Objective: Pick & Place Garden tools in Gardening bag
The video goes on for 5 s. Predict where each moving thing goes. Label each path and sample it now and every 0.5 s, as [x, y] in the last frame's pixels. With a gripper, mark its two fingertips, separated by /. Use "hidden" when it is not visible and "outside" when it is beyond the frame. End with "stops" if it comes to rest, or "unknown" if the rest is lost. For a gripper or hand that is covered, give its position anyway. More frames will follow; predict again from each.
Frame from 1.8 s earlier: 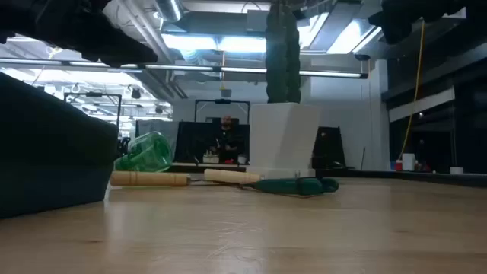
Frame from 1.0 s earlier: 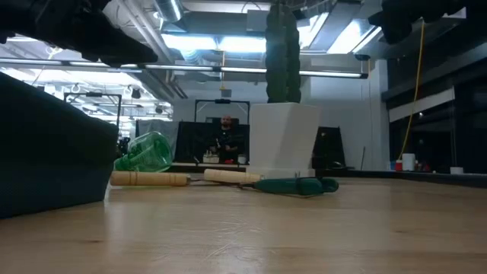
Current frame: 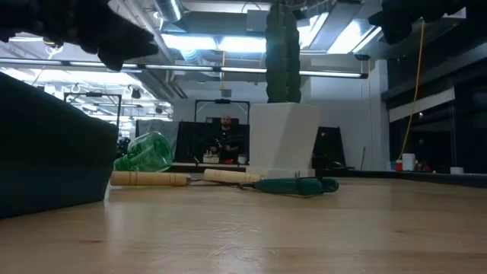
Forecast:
canvas gardening bag: [42, 143] [42, 143] [42, 143] [42, 143] [43, 143] [46, 144] [50, 144] [64, 143] [88, 140] [89, 131] [85, 110]
left gripper: [154, 36]/[158, 51] [148, 18]/[157, 38] outside outside outside outside outside outside [76, 31]/[85, 31] [81, 33]/[89, 33] [107, 44]/[114, 44]

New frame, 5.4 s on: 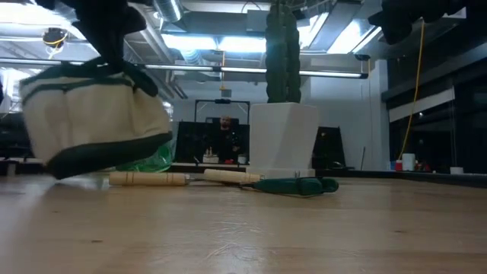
canvas gardening bag: [96, 118] [105, 123] [114, 127] [118, 129] [118, 129] [145, 131] [200, 136] [211, 137] stops
wooden-handled hand rake: [255, 179] [255, 179] [255, 179] [255, 179] [255, 179] [255, 179] [267, 179] stops
left gripper: [116, 68]/[120, 67] [126, 70]/[131, 69] [137, 72]/[142, 72] [99, 62]/[104, 61] [45, 86]/[50, 85] [82, 131]/[86, 130] [160, 119]/[164, 116] [150, 88]/[154, 85] [132, 101]/[136, 99] [118, 125]/[121, 124] [118, 148]/[122, 145]

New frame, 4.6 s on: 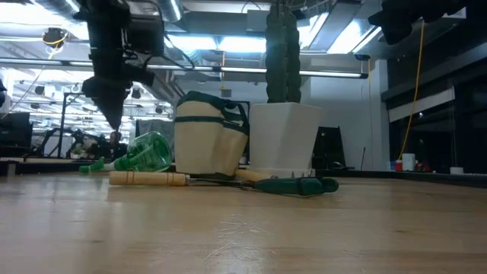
green spray bottle: [137, 156] [139, 157] [144, 157] [150, 158] [152, 150] [158, 127] [173, 64] [181, 22] [194, 16] [207, 18] [214, 24]
left gripper: [115, 130]/[118, 129] [119, 152]/[123, 148] [129, 165]/[133, 161] [142, 173]/[145, 169] [144, 165]/[147, 162] [155, 143]/[158, 140] [172, 84]/[178, 80] [183, 48]/[191, 42] [199, 38]/[205, 35] [216, 31]/[219, 33] [224, 34]/[225, 41]

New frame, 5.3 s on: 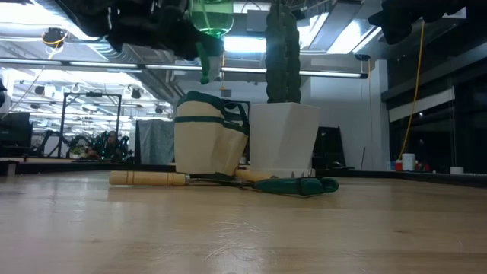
green spray bottle: [212, 32] [215, 61] [218, 75] [212, 60] [191, 24] [199, 34] [205, 54] [211, 67] [214, 72] [216, 76] [217, 80]
left gripper: [221, 45]/[221, 53] [227, 78]/[225, 82] [225, 91]/[224, 94] [222, 70]/[220, 79] [202, 36]/[203, 49] [211, 48]/[210, 56] [220, 66]/[218, 73] [227, 82]/[225, 87] [227, 84]/[222, 91] [225, 83]/[216, 94] [224, 86]/[210, 99]

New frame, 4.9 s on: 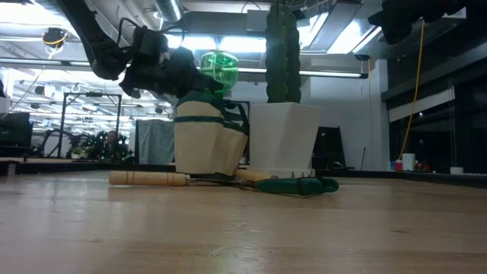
left gripper: [224, 86]/[210, 99] [225, 88]/[211, 101] [227, 86]/[212, 100] [223, 78]/[209, 94] [216, 91]/[203, 105] [210, 91]/[196, 110] [199, 102]/[185, 118] [196, 89]/[190, 98] [201, 75]/[190, 81] [208, 69]/[180, 75] [208, 67]/[180, 75]

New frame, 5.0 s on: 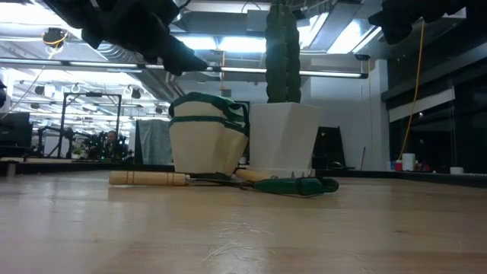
wooden-handled trowel: [183, 180] [183, 180] [183, 180] [183, 180] [186, 180] [186, 180] [153, 177] [147, 139] [149, 91] [158, 46] [180, 4]
green-handled pruning shears: [291, 186] [291, 186] [291, 186] [291, 186] [291, 186] [291, 186] [275, 185] stops
left gripper: [208, 67]/[180, 75] [194, 78]/[167, 84] [174, 122]/[155, 119] [163, 176]/[146, 167] [169, 185]/[164, 180] [170, 185]/[165, 180] [135, 182]/[136, 177] [134, 143]/[136, 142] [140, 94]/[143, 100] [161, 43]/[163, 50] [172, 4]/[169, 15]

